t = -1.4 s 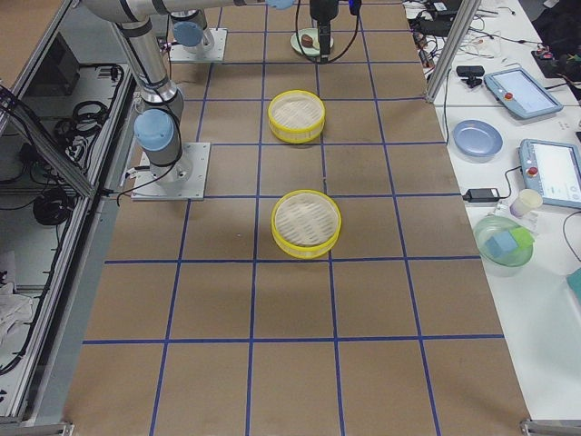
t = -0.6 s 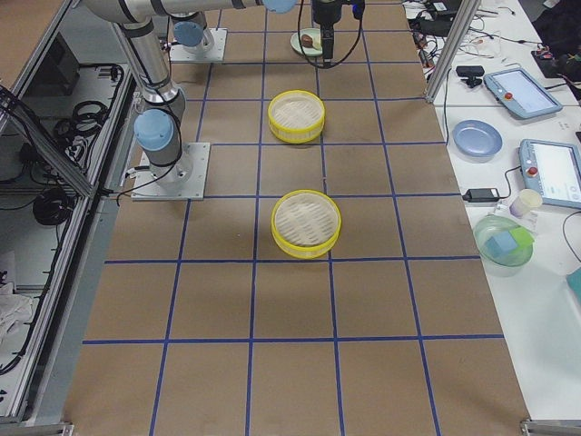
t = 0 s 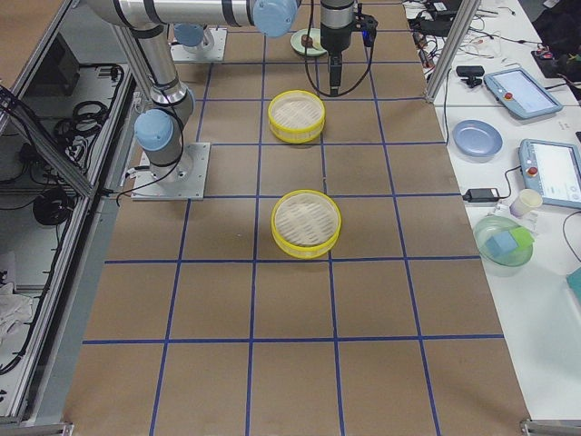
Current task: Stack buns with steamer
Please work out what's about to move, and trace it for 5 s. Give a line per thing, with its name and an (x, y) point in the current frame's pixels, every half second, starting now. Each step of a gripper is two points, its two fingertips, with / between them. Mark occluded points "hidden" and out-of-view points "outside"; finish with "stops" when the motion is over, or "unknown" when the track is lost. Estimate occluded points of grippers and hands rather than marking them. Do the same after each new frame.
yellow steamer tray: (306, 223) (306, 223) (306, 223) (306, 223) (308, 222) (314, 217) (320, 210) (326, 186) (323, 169) (320, 152) (319, 152)
left gripper: outside outside outside (315, 30)/(317, 25) (318, 39)/(320, 33) (318, 43)/(319, 36) (317, 46)/(319, 39) (319, 42)/(321, 36) (322, 43)/(323, 37) (324, 45)/(324, 39) (312, 59)/(315, 54)
right gripper: (334, 95)/(334, 90) (337, 149)/(339, 143) (341, 202)/(345, 197) (339, 239)/(345, 234) (334, 252)/(340, 246) (335, 248)/(339, 244) (335, 244)/(339, 240) (335, 217)/(338, 213) (330, 196)/(332, 192) (324, 176)/(326, 171) (322, 175)/(325, 171)

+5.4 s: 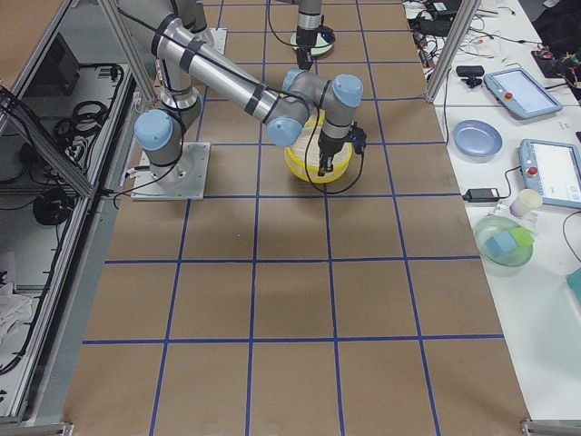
yellow steamer tray: (318, 153) (318, 145) (313, 128) (307, 109) (302, 102) stops
left gripper: (302, 70)/(307, 66) (296, 88)/(301, 86) (301, 80)/(306, 77) (308, 67)/(313, 64) (312, 52)/(317, 49) (313, 38)/(319, 37) stops
right gripper: (321, 175)/(324, 172) (321, 167)/(323, 163) (315, 149)/(318, 145) (309, 129)/(312, 125) (305, 121)/(308, 118) (303, 122)/(306, 118) (306, 121)/(308, 117) stops

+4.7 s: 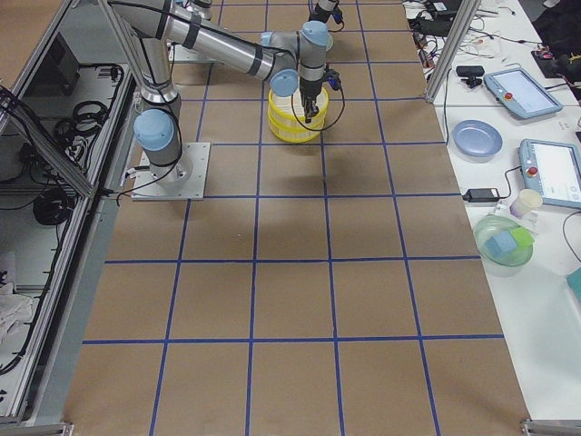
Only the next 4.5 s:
brown bun: hidden hidden hidden hidden hidden hidden hidden (299, 70) (297, 83) (296, 94)
left gripper: (305, 42)/(312, 40) (310, 38)/(317, 36) (315, 34)/(322, 32) (317, 33)/(324, 31) (314, 38)/(320, 38) (307, 48)/(314, 49) (300, 57)/(308, 60) (295, 64)/(305, 68) (293, 68)/(305, 74) (291, 72)/(305, 78)
right gripper: (308, 123)/(310, 118) (308, 122)/(310, 117) (308, 121)/(310, 116) (307, 121)/(310, 116) (310, 110)/(313, 104) (316, 92)/(318, 86) (322, 73)/(323, 68) (325, 64)/(325, 58) outside outside

